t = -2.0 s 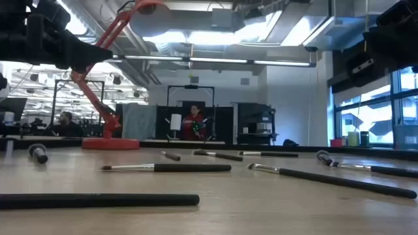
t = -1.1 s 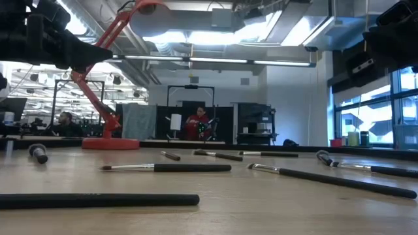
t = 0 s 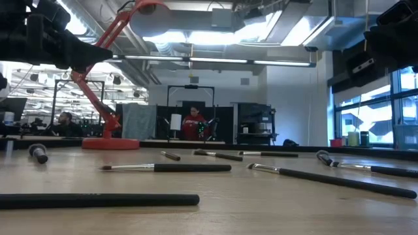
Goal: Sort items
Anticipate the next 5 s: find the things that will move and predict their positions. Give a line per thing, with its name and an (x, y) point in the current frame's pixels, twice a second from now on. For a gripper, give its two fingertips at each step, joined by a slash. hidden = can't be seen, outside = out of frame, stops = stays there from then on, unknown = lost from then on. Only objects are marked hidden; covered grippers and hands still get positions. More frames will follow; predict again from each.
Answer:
robot's left gripper: (113, 56)/(112, 56) (113, 56)/(112, 56) (113, 56)/(112, 55) (113, 56)/(112, 56) (113, 56)/(112, 56) (115, 49)/(114, 49) (115, 49)/(115, 49) (115, 73)/(115, 73) (120, 85)/(122, 84) (124, 103)/(127, 102) (127, 108)/(129, 107)
robot's right gripper: (371, 33)/(366, 37) (371, 33)/(366, 37) (371, 33)/(366, 37) (371, 33)/(366, 37) (371, 33)/(366, 37) (371, 34)/(366, 37) (372, 10)/(367, 14) (320, 65)/(319, 67) (301, 67)/(302, 68) (296, 96)/(297, 97) (259, 118)/(260, 118)

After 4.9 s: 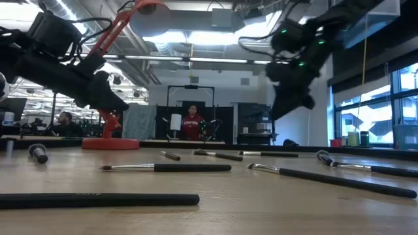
slim black makeup brush: (268, 154) (268, 154) (268, 154) (268, 154) (265, 151) (255, 142) (262, 121) (279, 90) (299, 68) (316, 53) (313, 56)
robot's left gripper: (127, 108)/(129, 107) (126, 108)/(129, 107) (126, 106)/(129, 106) (129, 100)/(131, 100) (131, 100)/(131, 100) (130, 96)/(130, 96) (132, 89)/(132, 89) (132, 104)/(132, 104) (168, 80)/(168, 80) (216, 28)/(216, 28) (220, 43)/(220, 43)
robot's right gripper: (267, 119)/(269, 120) (246, 130)/(249, 130) (241, 141)/(244, 142) (239, 155)/(242, 155) (240, 162)/(240, 162) (217, 134)/(217, 134) (238, 94)/(238, 94) (254, 56)/(254, 56) (300, 16)/(300, 16) (292, 27)/(292, 27) (306, 5)/(306, 5)

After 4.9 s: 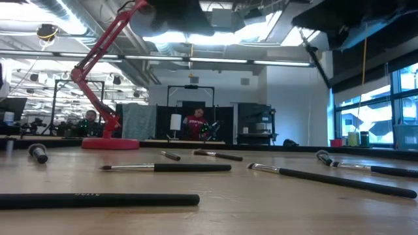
robot's left gripper: (213, 37)/(214, 37) (248, 35)/(248, 35) (239, 17)/(239, 17) (241, 21)/(241, 21) (240, 26)/(240, 26) (228, 49)/(229, 48) (207, 64)/(210, 64) (193, 72)/(194, 72) (174, 47)/(174, 47) (189, 99)/(189, 99) (191, 100)/(192, 99)
robot's right gripper: (295, 17)/(295, 17) outside outside outside outside outside outside/(346, 7) (310, 56)/(310, 62) (296, 54)/(297, 57) (319, 121)/(324, 122) (305, 143)/(323, 142)

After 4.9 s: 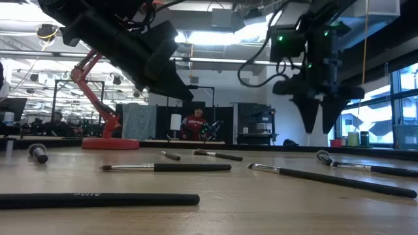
black makeup brush with round head: (326, 159) (325, 159) (325, 159) (309, 104) (353, 22) hidden hidden hidden hidden hidden hidden
robot's left gripper: (191, 99)/(192, 98) (191, 109)/(192, 108) (191, 109)/(192, 109) (193, 103)/(195, 103) (204, 81)/(205, 81) (204, 77)/(204, 77) (204, 78)/(204, 78) (203, 78)/(203, 78) (205, 80)/(205, 80) (183, 73)/(183, 73) (171, 69)/(171, 69)
robot's right gripper: (306, 136)/(323, 136) (310, 162)/(323, 160) (301, 160)/(302, 160) (282, 89)/(282, 89) (327, 3)/(327, 4) outside outside outside/(397, 9) (281, 42)/(288, 47) (216, 121)/(224, 122) (193, 136)/(206, 135)

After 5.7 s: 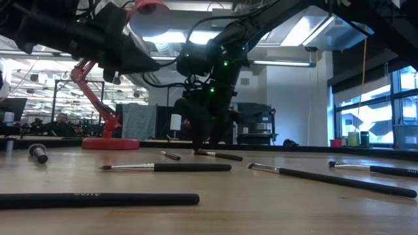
black makeup brush with angled head: (218, 155) (218, 155) (218, 155) (221, 145) (255, 94) (287, 48) hidden hidden hidden hidden hidden
robot's left gripper: (160, 67)/(160, 66) (159, 70)/(160, 68) (159, 79)/(160, 78) (156, 85)/(157, 84) (153, 95)/(154, 94) (152, 93)/(154, 93) (154, 92)/(155, 91) (149, 94)/(150, 94) stops
robot's right gripper: (195, 149)/(209, 148) (198, 155)/(213, 153) (197, 154)/(209, 153) (210, 154)/(211, 154) (238, 74)/(238, 74) (296, 14)/(296, 14) outside outside outside outside outside

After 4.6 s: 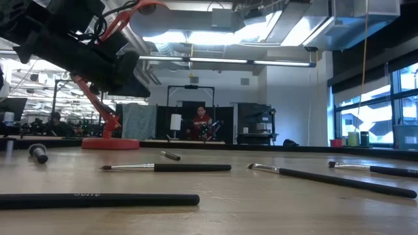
black makeup brush with flat head: (377, 170) (377, 170) (377, 170) (374, 164) (357, 134) (340, 103) hidden hidden hidden (346, 167) (340, 170)
robot's left gripper: (148, 95)/(150, 94) (149, 95)/(150, 94) (160, 82)/(161, 82) (161, 85)/(161, 84) (161, 85)/(161, 84) (160, 85)/(161, 85) (158, 96)/(159, 95) (172, 83)/(173, 82) (180, 81)/(181, 80) (184, 84)/(185, 84) (179, 102)/(180, 102)
robot's right gripper: outside outside (314, 73)/(318, 75) (327, 149)/(330, 151) (334, 174)/(337, 176) (312, 149)/(313, 149) outside outside outside (320, 24)/(324, 26) (262, 105)/(264, 106)

